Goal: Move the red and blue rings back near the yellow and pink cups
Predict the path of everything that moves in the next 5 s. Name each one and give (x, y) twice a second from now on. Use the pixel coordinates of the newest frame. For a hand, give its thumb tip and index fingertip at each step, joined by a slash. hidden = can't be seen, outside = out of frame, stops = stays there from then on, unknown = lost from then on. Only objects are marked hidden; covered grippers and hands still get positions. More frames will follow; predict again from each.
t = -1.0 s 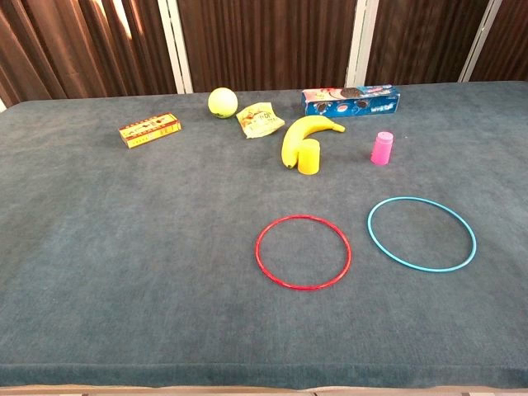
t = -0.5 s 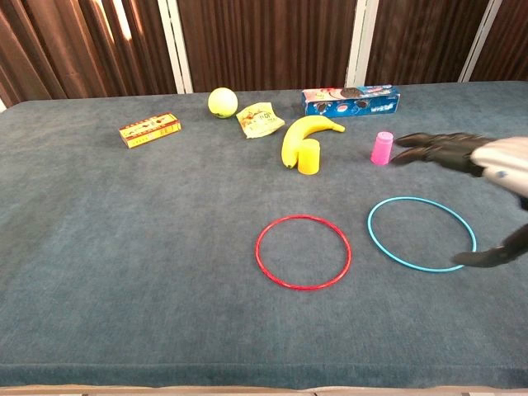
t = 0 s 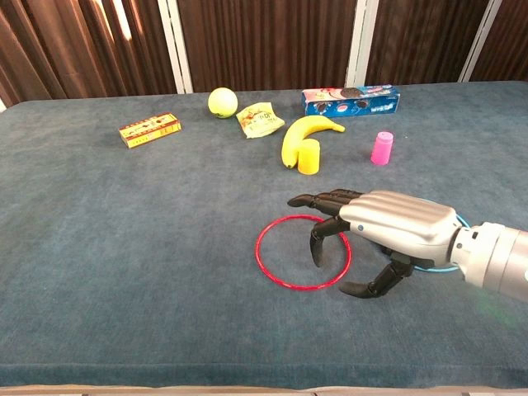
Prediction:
red ring: (303, 252) (303, 252) (302, 253) (296, 255) (282, 208) (284, 152) (323, 134) (337, 163) (332, 171) stops
silver and black robot hand: (341, 288)/(318, 265) (332, 289)/(325, 280) (329, 286)/(326, 281) (328, 284)/(324, 280) (315, 231)/(311, 226) (312, 171)/(309, 167) (342, 150)/(339, 145) (356, 176)/(353, 171) (362, 175)/(329, 120) (443, 247)/(418, 221) (472, 280)/(456, 267)

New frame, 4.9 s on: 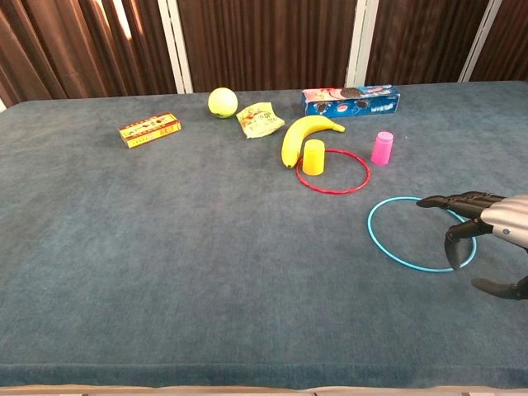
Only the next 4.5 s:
blue ring: (422, 233) (422, 235) (425, 236) (426, 236) (426, 236) (423, 233) (413, 215) (395, 166) (392, 125) (412, 133)
silver and black robot hand: (473, 282)/(456, 269) (467, 271)/(454, 261) (462, 272)/(460, 267) (462, 275)/(460, 270) (462, 275)/(460, 271) (459, 269)/(456, 264) (450, 244)/(447, 238) (434, 188)/(431, 183) (422, 142)/(419, 137) (433, 145)/(431, 140)

